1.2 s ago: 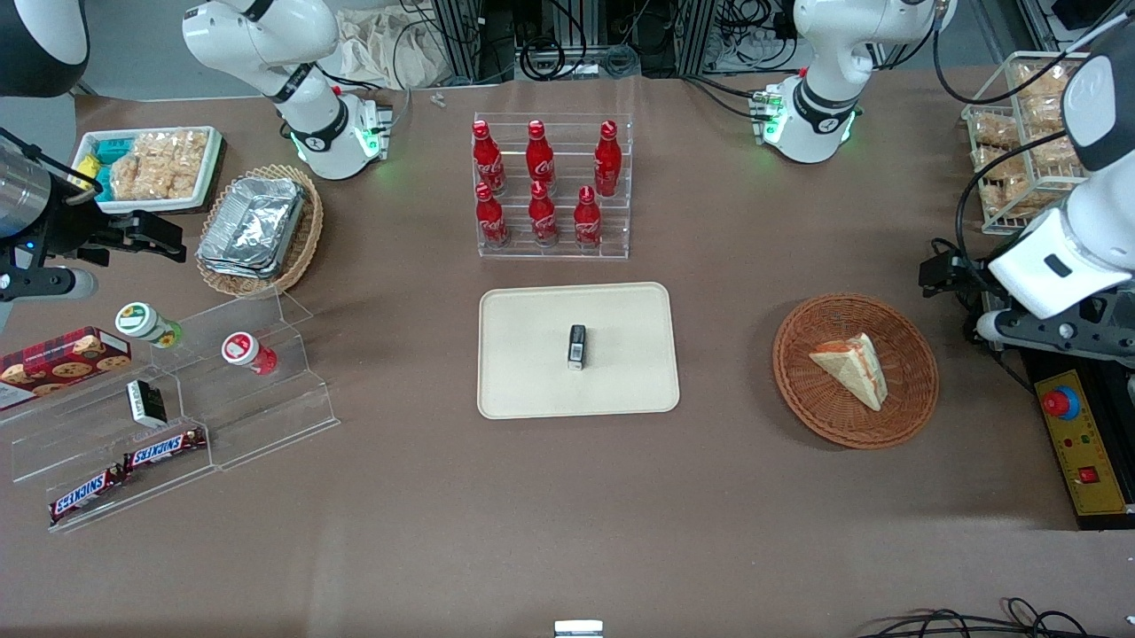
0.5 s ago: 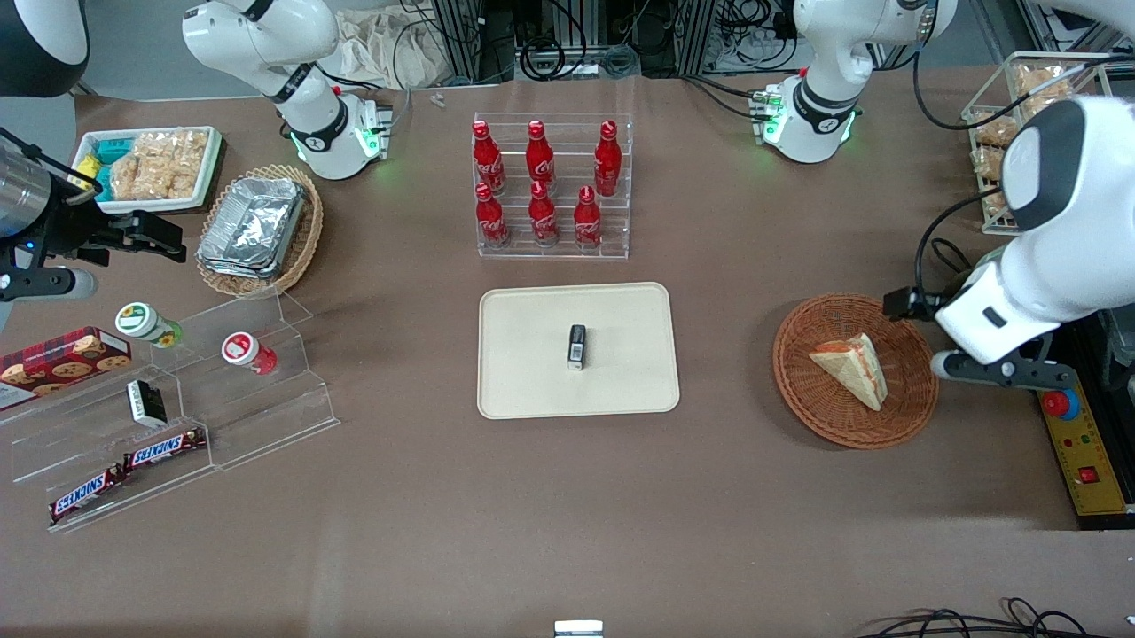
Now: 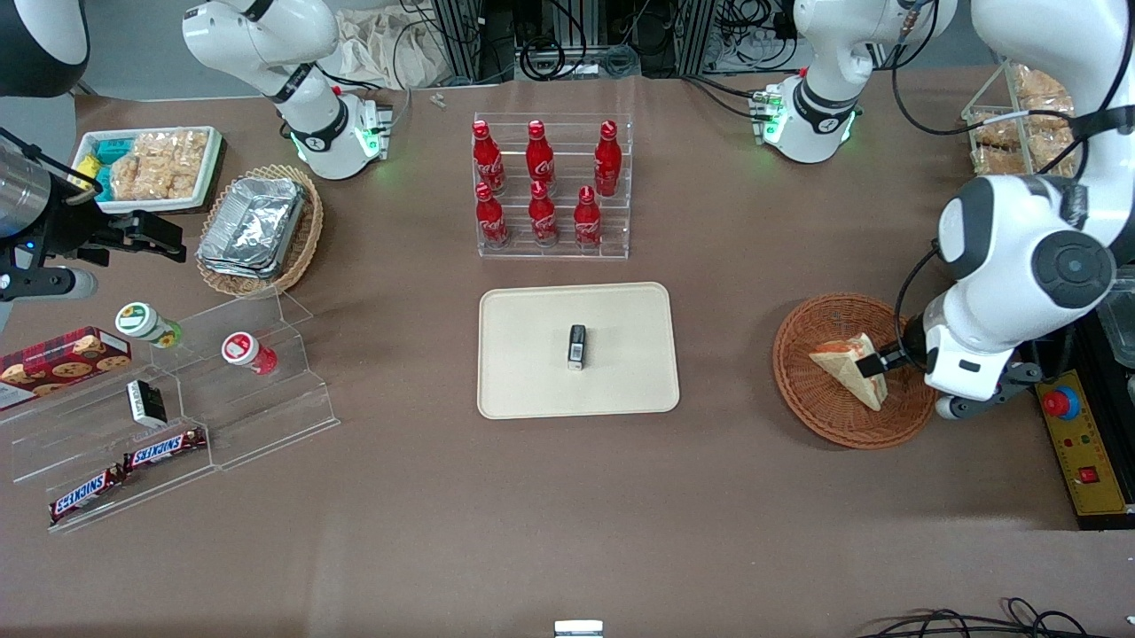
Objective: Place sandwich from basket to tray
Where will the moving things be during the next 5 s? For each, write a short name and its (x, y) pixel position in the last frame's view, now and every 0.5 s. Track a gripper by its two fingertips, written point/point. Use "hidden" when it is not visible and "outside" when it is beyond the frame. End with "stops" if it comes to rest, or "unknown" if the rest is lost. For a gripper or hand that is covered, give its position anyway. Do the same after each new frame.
wrapped triangular sandwich: (853, 369) (852, 370) (852, 372) (853, 374) (872, 379) (848, 358) hidden hidden hidden hidden (653, 358)
gripper: (869, 378)/(916, 352) (850, 393)/(883, 358) (850, 388)/(879, 355) (851, 388)/(862, 372) (875, 390)/(881, 382) (859, 357)/(872, 352) (674, 342)/(686, 342) (653, 351)/(663, 351) (643, 350)/(663, 351) (636, 360)/(687, 363) (751, 352)/(814, 344)

